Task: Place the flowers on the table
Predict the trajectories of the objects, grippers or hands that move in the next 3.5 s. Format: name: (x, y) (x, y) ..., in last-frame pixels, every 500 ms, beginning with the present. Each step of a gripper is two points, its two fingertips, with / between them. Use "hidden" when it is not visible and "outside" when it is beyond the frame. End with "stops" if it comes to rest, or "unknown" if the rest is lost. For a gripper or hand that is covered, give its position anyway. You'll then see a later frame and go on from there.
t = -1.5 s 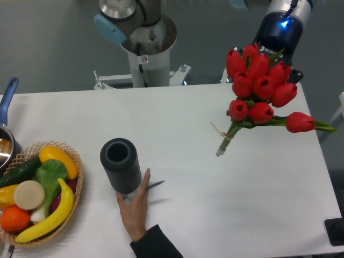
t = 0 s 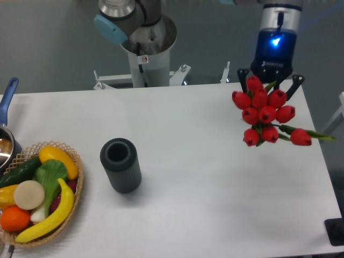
red tulip bouquet: (268, 114) (249, 125) (235, 135) (226, 150) (220, 159) (215, 166) (213, 168) (213, 168)
gripper: (272, 117)/(256, 114) (256, 121)/(242, 119) (246, 123)/(234, 119) (238, 140)/(227, 135) (231, 149)/(220, 143) (230, 154)/(217, 147) (242, 158)/(216, 144) (271, 138)/(240, 128)

